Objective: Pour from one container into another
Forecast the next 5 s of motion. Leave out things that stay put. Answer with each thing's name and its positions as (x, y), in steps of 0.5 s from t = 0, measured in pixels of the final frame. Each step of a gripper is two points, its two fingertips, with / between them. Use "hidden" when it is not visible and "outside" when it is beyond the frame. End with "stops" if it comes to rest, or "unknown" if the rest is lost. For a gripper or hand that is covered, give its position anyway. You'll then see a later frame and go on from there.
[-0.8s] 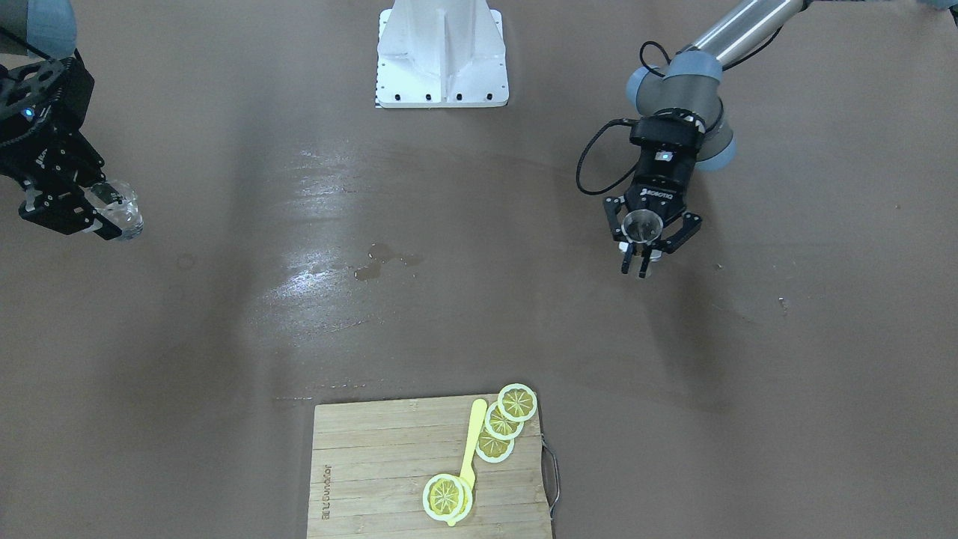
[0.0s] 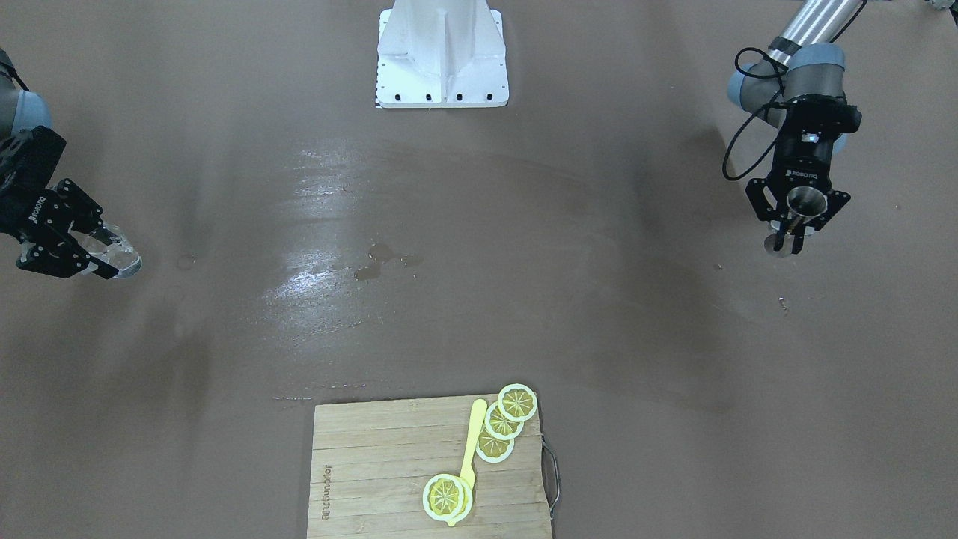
small clear glass cup: (114, 253) (151, 250) (187, 246) (205, 241) (213, 238) stops
steel double-cone jigger: (793, 220) (840, 225) (886, 229) (890, 235) (882, 240) (876, 245) (869, 249) (861, 258) (853, 268) (846, 275) (842, 278)
robot's left gripper: (797, 253)/(783, 251) (857, 263)/(844, 261) (893, 258)/(881, 258) (900, 261)/(891, 263) (890, 265)/(881, 267) (888, 268)/(880, 272) (882, 272)/(874, 276) (870, 282)/(861, 286) (865, 293)/(855, 298) (861, 297)/(852, 302) (857, 300)/(848, 304)
robot's right gripper: (122, 249)/(115, 274) (151, 256)/(144, 281) (197, 246)/(193, 270) (209, 235)/(206, 259) (221, 230)/(218, 254) (212, 226)/(206, 268) (209, 222)/(202, 270) (197, 210)/(189, 261) (153, 211)/(139, 267) (60, 255)/(19, 312) outside

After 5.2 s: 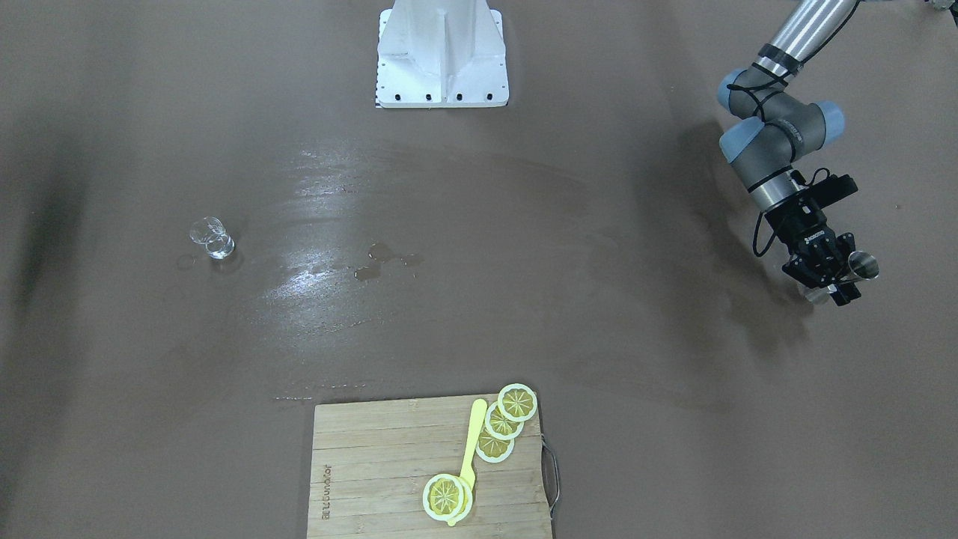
robot's left gripper: (856, 300)/(847, 305) (850, 300)/(841, 305) (853, 279)/(814, 299) (848, 238)/(803, 253) (821, 209)/(772, 219) (761, 206)/(705, 217) (734, 268)/(668, 268) (858, 323)/(789, 318) outside outside outside

